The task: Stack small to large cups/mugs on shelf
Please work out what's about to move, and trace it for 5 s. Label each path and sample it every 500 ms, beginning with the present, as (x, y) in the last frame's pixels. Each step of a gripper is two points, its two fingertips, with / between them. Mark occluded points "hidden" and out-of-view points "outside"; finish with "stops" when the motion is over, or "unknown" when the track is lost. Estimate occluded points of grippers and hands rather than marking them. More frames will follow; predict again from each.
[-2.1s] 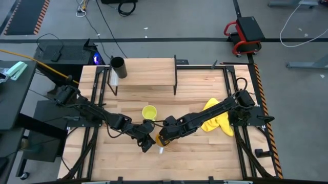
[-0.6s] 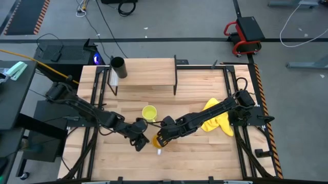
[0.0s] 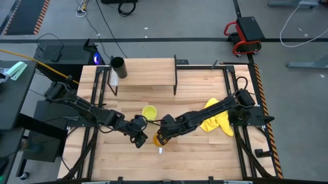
white mug with orange interior: (160, 141) (160, 141) (160, 141) (159, 141) (158, 142) (154, 142) (151, 141) (147, 140) (143, 137) (142, 136) (141, 134)
robot's left gripper: (147, 137)/(147, 138) (147, 137)/(147, 138) (147, 137)/(147, 137) (146, 137)/(146, 137) (146, 137)/(146, 137) (145, 139)/(145, 139) (142, 137)/(143, 138) (140, 140)/(140, 140) (137, 135)/(137, 135) (132, 127)/(132, 127) (133, 126)/(133, 126)
robot's right gripper: (163, 135)/(167, 133) (167, 132)/(171, 130) (185, 132)/(186, 131) (178, 136)/(178, 136) (167, 140)/(167, 140) (160, 137)/(160, 137) (161, 147)/(161, 147) (149, 146)/(149, 146) (147, 144)/(147, 144) (145, 140)/(145, 140) (151, 143)/(151, 143)

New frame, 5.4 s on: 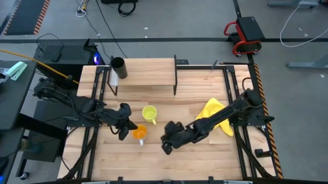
white mug with orange interior: (140, 133) (140, 133) (140, 133) (140, 134) (142, 133) (144, 130) (144, 113) (145, 86) (146, 70) (143, 67) (143, 67)
robot's left gripper: (138, 127)/(138, 128) (135, 129)/(136, 130) (133, 121)/(136, 123) (134, 124)/(137, 126) (137, 126)/(139, 128) (140, 127)/(141, 127) (137, 106)/(138, 106) (139, 80)/(139, 80) (141, 62)/(141, 62) (136, 57)/(137, 57) (139, 59)/(139, 60)
robot's right gripper: (162, 139)/(162, 139) (179, 137)/(179, 137) (182, 139)/(182, 139) (182, 139)/(182, 139) (182, 139)/(182, 139) (182, 139)/(182, 139) (182, 139)/(183, 139) (182, 139)/(182, 138) (179, 133)/(179, 133) (177, 131)/(177, 130) (176, 131)/(176, 131)

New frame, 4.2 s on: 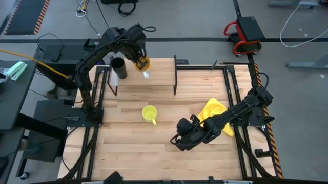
robot's left gripper: (139, 60)/(139, 60) (137, 58)/(137, 58) (140, 60)/(140, 61) (139, 59)/(139, 60) (140, 60)/(140, 61) (140, 61)/(141, 61) (141, 62)/(141, 62) (135, 63)/(136, 65) (136, 62)/(137, 64) (130, 58)/(133, 60) (126, 63)/(128, 65)
robot's right gripper: (178, 132)/(178, 132) (176, 131)/(176, 131) (176, 131)/(176, 131) (176, 131)/(176, 131) (176, 131)/(176, 131) (176, 131)/(176, 131) (176, 131)/(176, 131) (176, 131)/(176, 131) (176, 131)/(176, 131) (174, 127)/(174, 127) (163, 90)/(163, 90)

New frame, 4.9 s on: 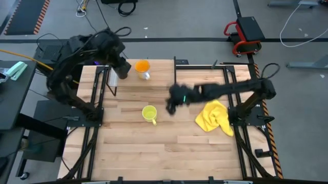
robot's left gripper: (126, 61)/(128, 63) (132, 75)/(133, 77) (137, 86)/(139, 87) (144, 85)/(145, 86) (140, 86)/(140, 86) (139, 85)/(139, 85) (139, 85)/(139, 85) (139, 85)/(139, 85) (138, 95)/(138, 95) (132, 107)/(133, 108) (131, 117)/(132, 118)
robot's right gripper: (166, 100)/(166, 100) (158, 77)/(158, 77) (158, 72)/(158, 72) (155, 77)/(155, 77) (148, 78)/(148, 78) (147, 78)/(147, 78) (146, 79)/(146, 79) (146, 80)/(146, 80) (156, 82)/(156, 81) (174, 91)/(174, 91) (175, 95)/(176, 95)

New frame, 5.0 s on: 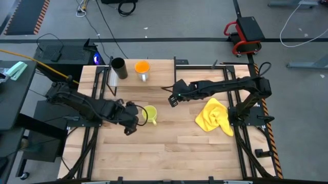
robot's left gripper: (131, 117)/(132, 118) (132, 116)/(132, 116) (132, 114)/(132, 114) (126, 105)/(127, 106) (125, 101)/(125, 101) (124, 101)/(124, 101) (123, 100)/(123, 100) (123, 101)/(124, 101) (125, 107)/(126, 107) (131, 115)/(132, 115) (139, 120)/(141, 121)
robot's right gripper: (175, 95)/(176, 95) (175, 89)/(175, 88) (171, 94)/(171, 94) (160, 77)/(160, 77) (149, 80)/(149, 80) (147, 80)/(147, 80) (158, 87)/(159, 87) (156, 101)/(157, 100) (155, 108)/(157, 106) (155, 109)/(157, 107) (161, 110)/(162, 108)

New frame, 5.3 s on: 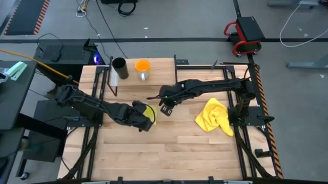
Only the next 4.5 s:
yellow-green mug: (150, 114) (150, 114) (150, 114) (150, 114) (150, 114) (150, 114) (151, 114) (155, 110) (159, 106) (166, 96)
robot's left gripper: (142, 116)/(143, 117) (133, 109)/(134, 110) (132, 110)/(133, 111) (142, 108)/(143, 108) (142, 107)/(144, 108) (143, 109)/(146, 110) (144, 109)/(146, 111) (149, 109)/(149, 109) (153, 106)/(154, 106) (160, 88)/(160, 88)
robot's right gripper: (166, 105)/(167, 102) (166, 104)/(168, 102) (167, 107)/(168, 105) (166, 107)/(168, 105) (168, 108)/(169, 105) (168, 108)/(169, 105) (168, 108)/(169, 105) (174, 109)/(176, 107) (179, 108)/(181, 106) (186, 98)/(187, 96)

